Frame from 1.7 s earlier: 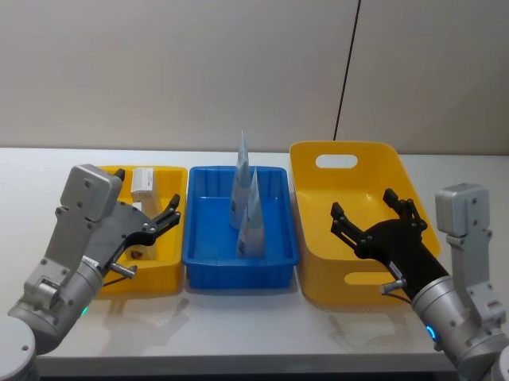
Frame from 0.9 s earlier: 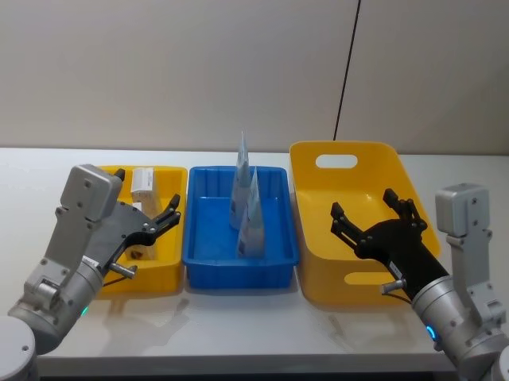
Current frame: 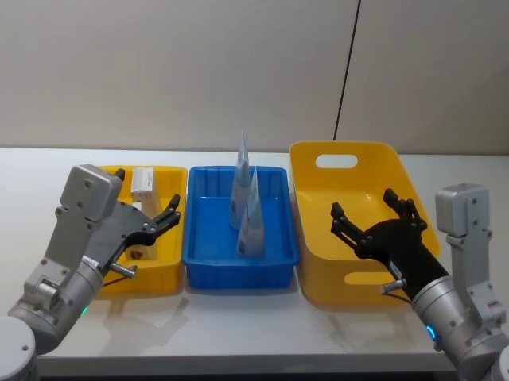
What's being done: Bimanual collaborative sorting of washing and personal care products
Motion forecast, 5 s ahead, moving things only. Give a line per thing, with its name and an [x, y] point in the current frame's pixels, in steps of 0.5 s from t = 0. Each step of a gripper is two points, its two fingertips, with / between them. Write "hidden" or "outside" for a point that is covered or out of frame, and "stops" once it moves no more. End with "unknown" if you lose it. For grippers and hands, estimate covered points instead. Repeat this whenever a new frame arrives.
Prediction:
robot's left gripper: [123, 173]/[175, 198] [123, 172]/[175, 198] [123, 172]/[175, 198] [120, 182]/[171, 206] [106, 208]/[159, 223] [105, 220]/[158, 230] [103, 229]/[157, 235] [97, 232]/[149, 236] [98, 228]/[148, 232] stops

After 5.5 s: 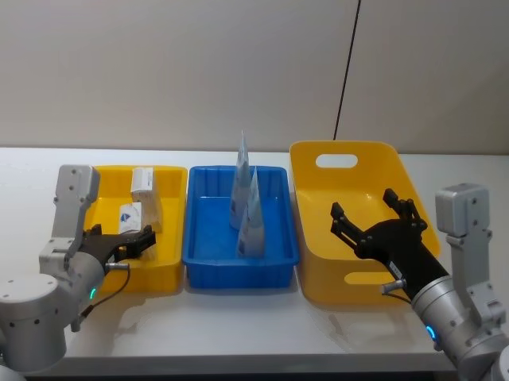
white marbled soap box: [138, 232] [138, 232] [133, 232] [133, 231] [134, 214] [142, 190] [168, 191] [194, 213] [214, 248] [229, 281] [235, 299]
robot's left gripper: [100, 228]/[147, 231] [102, 227]/[147, 229] [113, 227]/[137, 228] [116, 226]/[134, 227] [118, 202]/[136, 206] [126, 176]/[144, 184] [154, 176]/[169, 188] [182, 194]/[195, 210] [206, 227]/[214, 245] [222, 258]/[226, 280] [229, 274]/[232, 296]

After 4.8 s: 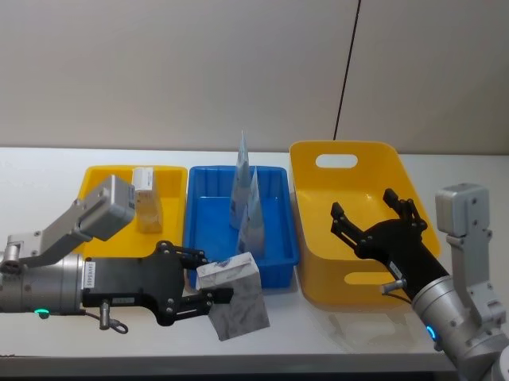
white marbled soap box: [234, 295] [236, 304] [237, 306] stops
robot's left gripper: [227, 270]/[230, 292] [230, 278]/[233, 300] [231, 281]/[234, 303] stops
robot's right gripper: [336, 205]/[387, 190] [336, 205]/[387, 190] [332, 207]/[383, 191] [317, 218]/[363, 194] [306, 238]/[345, 205] [304, 273]/[332, 228] [311, 317]/[322, 264] [310, 332]/[314, 276] [285, 322]/[293, 265] [268, 332]/[276, 275] [253, 342]/[259, 285]

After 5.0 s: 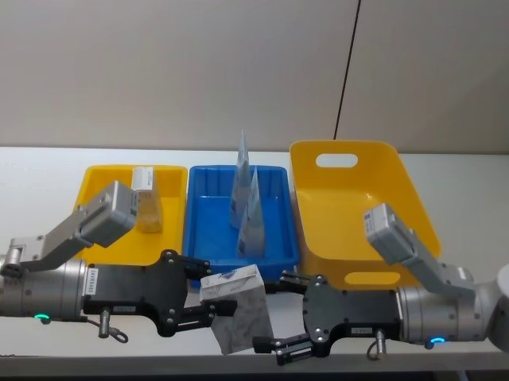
white marbled soap box: [238, 308] [237, 309] [236, 312] [237, 314] [238, 315] [248, 291] [276, 256] [313, 225] [338, 199] [364, 173] [363, 182]
robot's left gripper: [232, 282]/[234, 304] [232, 282]/[234, 304] [232, 282]/[234, 305] [232, 280]/[235, 307] [230, 266]/[236, 320] [229, 264]/[236, 324] [224, 253]/[233, 311] [205, 231]/[222, 280] [188, 216]/[214, 254] [181, 212]/[211, 247] [179, 212]/[209, 246]
robot's right gripper: [253, 342]/[259, 285] [245, 352]/[249, 295] [243, 344]/[245, 307] [244, 336]/[245, 318] [244, 331]/[245, 315] [252, 304]/[255, 289] [280, 267]/[286, 254] [324, 231]/[333, 220] [361, 196]/[371, 187] [362, 183]/[374, 176] [361, 189]/[373, 183]

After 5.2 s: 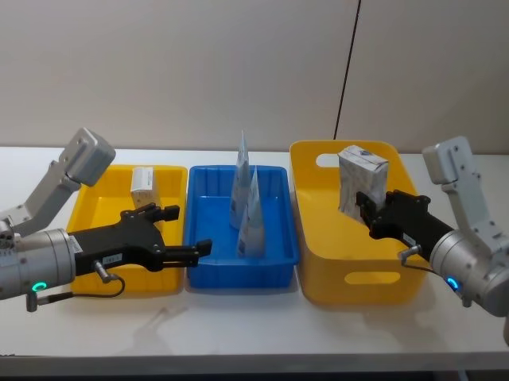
white marbled soap box: [363, 186] [364, 217] [366, 249] [367, 256] [367, 256] [367, 256] [367, 256] [367, 256] hidden [367, 256] [367, 256]
robot's right gripper: [362, 194]/[373, 189] [361, 200]/[372, 195] [350, 205]/[382, 192] [344, 208]/[388, 190] [326, 197]/[371, 180] [288, 191]/[333, 173] [262, 188]/[306, 170] [243, 191]/[287, 172] [233, 197]/[277, 179] [226, 200]/[270, 183] [225, 200]/[265, 183]

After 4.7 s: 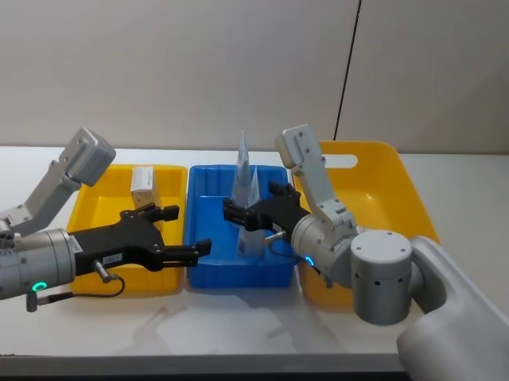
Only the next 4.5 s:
light blue and white cleanser tube: [251, 220] [249, 219] [247, 217] [244, 216] [244, 197] [253, 153] [289, 123] [332, 125] [353, 161] [352, 195]
robot's right gripper: [225, 200]/[268, 183] [227, 198]/[260, 184] [237, 195]/[250, 189] [244, 193]/[246, 192] [247, 173]/[249, 172] [260, 115]/[262, 115] [301, 84]/[303, 84] [354, 92]/[356, 92] [373, 106]/[374, 106] [367, 112]/[387, 106]

